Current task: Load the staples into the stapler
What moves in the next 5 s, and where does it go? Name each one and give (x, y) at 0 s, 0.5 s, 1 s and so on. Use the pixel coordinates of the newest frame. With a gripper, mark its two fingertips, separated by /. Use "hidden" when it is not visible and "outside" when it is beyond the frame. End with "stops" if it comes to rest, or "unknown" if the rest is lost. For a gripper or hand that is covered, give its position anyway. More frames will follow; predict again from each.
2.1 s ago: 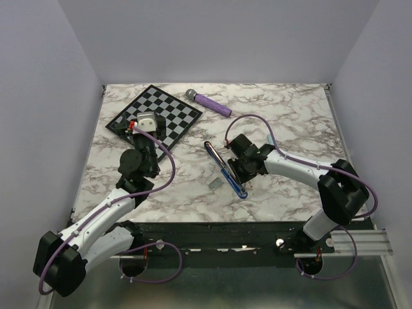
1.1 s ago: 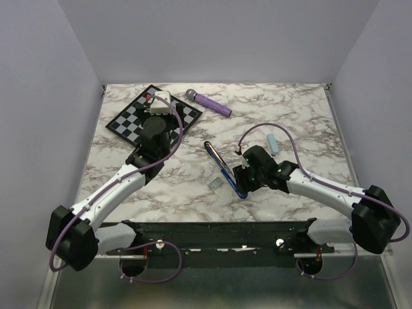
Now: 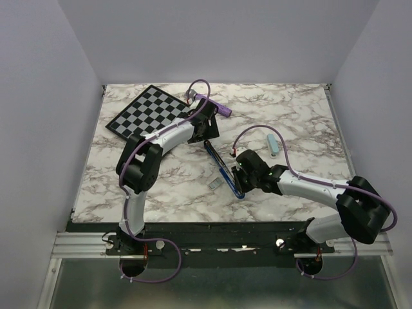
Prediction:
robot's left gripper: (197, 141)/(214, 137) (203, 143)/(208, 142) (198, 141)/(202, 139) (201, 138)/(206, 136) (217, 141)/(221, 139) (219, 144)/(221, 143) (219, 144)/(220, 144) (217, 150)/(219, 149) (212, 160)/(215, 159) (196, 164)/(213, 167) (205, 145)/(216, 162)
robot's right gripper: (236, 187)/(239, 185) (235, 187)/(237, 185) (233, 186)/(235, 185) (233, 186)/(235, 184) (231, 184)/(233, 183) (229, 182)/(231, 181) (228, 181)/(230, 180) stops

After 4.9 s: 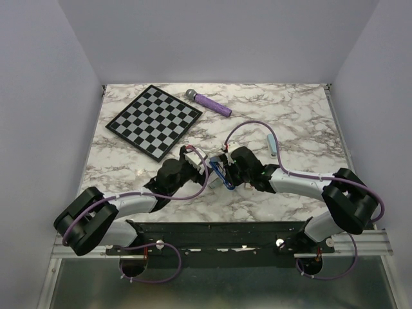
blue stapler: (222, 174) (223, 175) (223, 175) (221, 176) (218, 177) (213, 176) (213, 173) (211, 171) stops
robot's left gripper: (199, 154)/(214, 168) (217, 141)/(221, 161) (220, 154)/(218, 171) (222, 157)/(219, 171) (221, 160)/(219, 166) (216, 165)/(215, 171) (213, 165)/(214, 170) (214, 163)/(215, 168) (213, 150)/(217, 167) (173, 117)/(195, 132) (132, 120)/(160, 122)
robot's right gripper: (226, 178)/(228, 177) (227, 178)/(229, 177) (227, 180)/(228, 178) (226, 180)/(228, 178) (226, 181)/(228, 179) (224, 180)/(228, 176) (227, 180)/(233, 174) (235, 174)/(243, 169) (235, 171)/(243, 167) (223, 164)/(231, 155) (221, 167)/(225, 158)

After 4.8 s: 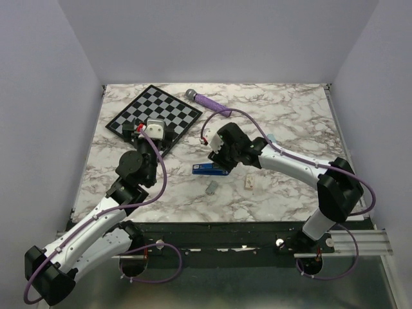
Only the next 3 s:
blue stapler: (210, 169) (211, 167) (211, 166) (211, 166) (229, 159) (248, 151) (252, 151)
robot's left gripper: (136, 118)/(164, 121) (125, 121)/(152, 121) (124, 122)/(152, 121) (121, 122)/(149, 120) (120, 123)/(148, 120) (121, 124)/(148, 121) (113, 126)/(139, 118)
robot's right gripper: (221, 166)/(226, 157) (221, 167)/(222, 165) (220, 168)/(221, 165) (214, 169)/(220, 156) (217, 163)/(221, 158) (250, 151)/(259, 149) (264, 128)/(285, 128)

